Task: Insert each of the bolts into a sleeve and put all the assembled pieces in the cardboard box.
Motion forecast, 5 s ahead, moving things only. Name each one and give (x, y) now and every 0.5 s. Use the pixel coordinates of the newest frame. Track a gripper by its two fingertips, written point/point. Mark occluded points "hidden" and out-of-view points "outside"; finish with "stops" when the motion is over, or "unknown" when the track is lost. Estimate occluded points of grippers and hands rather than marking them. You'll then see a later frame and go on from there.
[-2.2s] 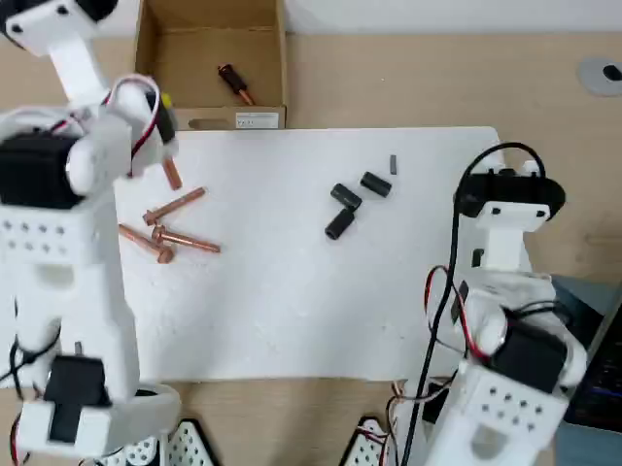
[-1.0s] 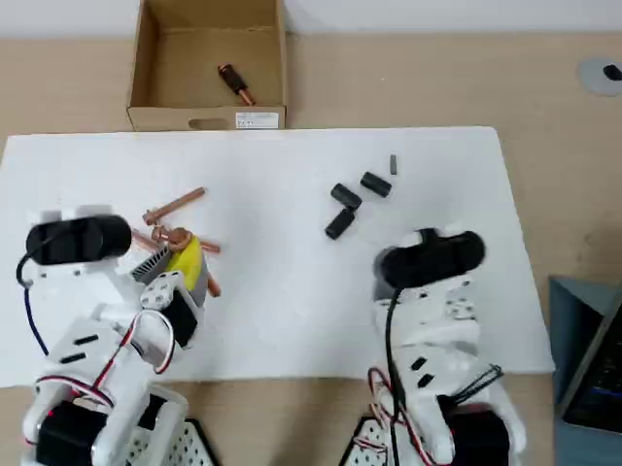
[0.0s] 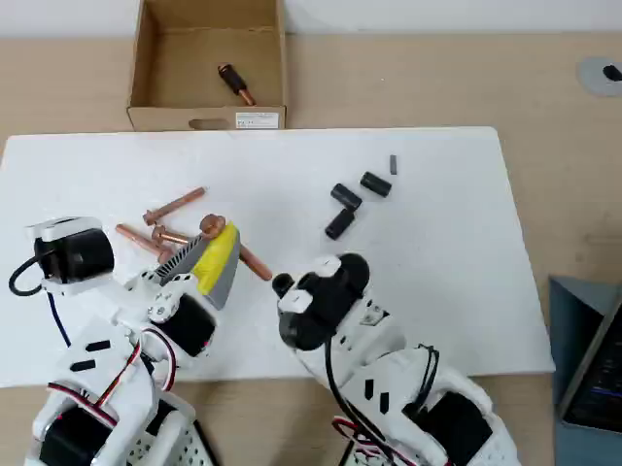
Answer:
copper bolt: (237, 248) (253, 259) (265, 280) (281, 298) (288, 303) (308, 290) (339, 270) hidden hidden hidden hidden
black sleeve: (289, 291) (285, 294) (284, 298) (284, 298) (285, 298) (305, 284) (337, 264) hidden hidden hidden hidden
left gripper: (208, 233)/(229, 224) (227, 243)/(249, 236) (242, 265)/(264, 260) (256, 283)/(280, 291) (234, 271)/(272, 277) (182, 253)/(190, 255) (151, 267)/(159, 268) (143, 284)/(152, 283) stops
right gripper: (283, 302)/(300, 287) (280, 305)/(298, 291) (278, 307)/(296, 293) (277, 308)/(295, 293) (278, 307)/(295, 292) (298, 293)/(316, 279) (326, 237)/(345, 226) (303, 162)/(321, 152) (256, 105)/(272, 96) (246, 97)/(260, 87) (244, 101)/(258, 90)

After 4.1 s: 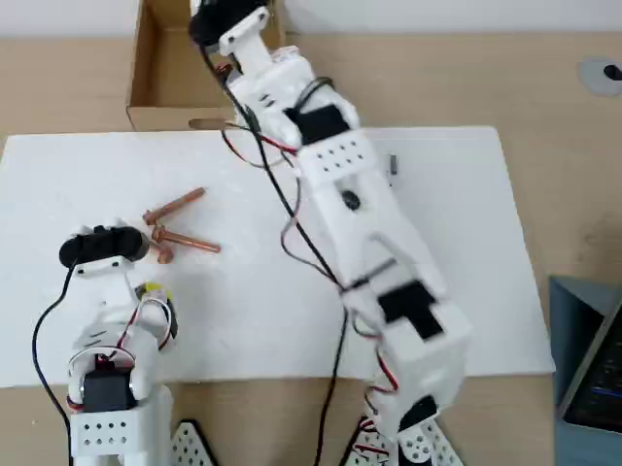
right gripper: (247, 93)/(262, 84) (245, 97)/(260, 88) (244, 102)/(258, 91) (243, 106)/(258, 92) (251, 109)/(272, 89) (286, 104)/(308, 90) (331, 116)/(354, 104) (345, 144)/(367, 129) (358, 172)/(380, 153) (369, 194)/(390, 173) (370, 194)/(385, 175)

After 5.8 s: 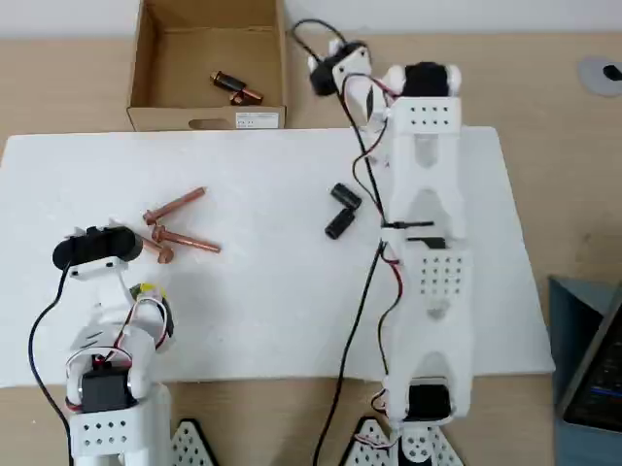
copper bolt: (185, 240) (185, 240) (185, 240) (185, 240) (185, 240) (185, 240) (185, 240) (185, 240) (184, 242) (181, 242) (203, 220)
left gripper: (139, 285)/(148, 284) (139, 285)/(148, 284) (119, 289)/(127, 288) (110, 284)/(119, 283) (111, 259)/(114, 264) (139, 225)/(125, 238) (163, 238)/(146, 252) (176, 234)/(158, 250) (181, 235)/(166, 247) (178, 232)/(165, 243) (199, 206)/(186, 216)
right gripper: (381, 162)/(395, 149) (413, 160)/(430, 153) (457, 196)/(475, 196) (471, 241)/(490, 244) (470, 256)/(489, 259) (462, 260)/(481, 264) (461, 260)/(479, 264) (461, 260)/(479, 264) (461, 260)/(479, 264) (460, 260)/(479, 264) (463, 256)/(481, 259)

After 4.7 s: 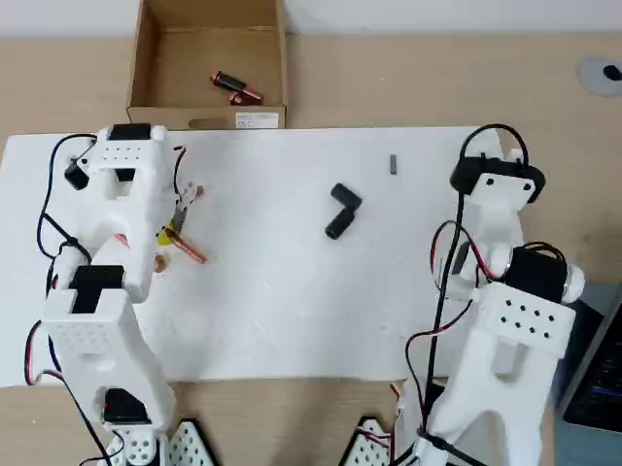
copper bolt: (179, 241) (211, 219) (213, 243) (219, 237) (244, 230) (245, 225) (260, 237) stops
copper bolt: (174, 206) hidden hidden (186, 219) stops
left gripper: (176, 230)/(163, 242) (207, 203)/(195, 211) (204, 222)/(202, 227) (205, 222)/(220, 219) (229, 221)/(246, 217) (226, 219)/(247, 212) (240, 228)/(262, 221) stops
right gripper: (460, 260)/(478, 264) (464, 256)/(483, 258) (456, 261)/(476, 261) (407, 256)/(428, 253) (350, 262)/(370, 254) (314, 271)/(333, 259) (293, 279)/(310, 265) (288, 279)/(306, 266) (284, 280)/(301, 266) stops

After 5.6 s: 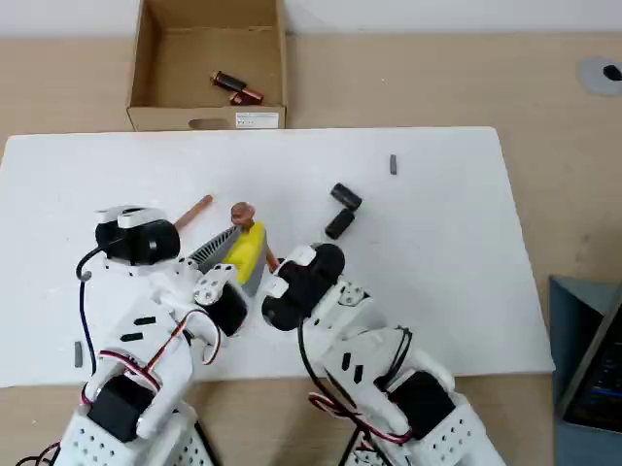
copper bolt: (259, 238) (260, 235) (259, 235) (261, 238) (268, 269) (282, 281) (300, 276) (317, 264) hidden hidden hidden
black sleeve: (287, 271) (287, 270) (287, 270) (285, 270) (282, 274) (284, 277) (297, 270) (314, 258) hidden hidden hidden
left gripper: (239, 227)/(260, 221) (240, 223)/(261, 218) (240, 223)/(261, 218) (242, 226)/(263, 221) (248, 258)/(269, 252) (252, 269)/(276, 274) (210, 256)/(228, 262) (143, 238)/(151, 238) (134, 270)/(142, 270) (128, 289)/(137, 288) (128, 289)/(137, 288)
right gripper: (281, 281)/(298, 267) (281, 280)/(298, 266) (281, 280)/(298, 266) (280, 280)/(297, 266) (277, 284)/(294, 270) (277, 285)/(295, 271) (289, 278)/(307, 264) (317, 260)/(336, 249) (371, 232)/(391, 224) (387, 185)/(407, 179) (346, 119)/(364, 113)

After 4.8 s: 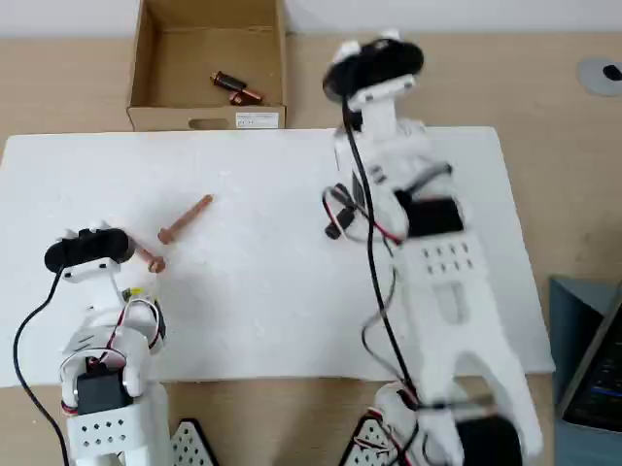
black sleeve: (339, 224) (339, 224) hidden hidden hidden (339, 224) (339, 224) (339, 224) (342, 227) (347, 233) (353, 240)
right gripper: (363, 139)/(382, 133) (320, 90)/(336, 84) (271, 79)/(287, 73) (265, 83)/(282, 76) (259, 87)/(278, 80) (265, 101)/(285, 92) (290, 131)/(311, 119) (315, 161)/(337, 145) (333, 184)/(355, 166) (342, 197)/(361, 179) (350, 210)/(367, 192)

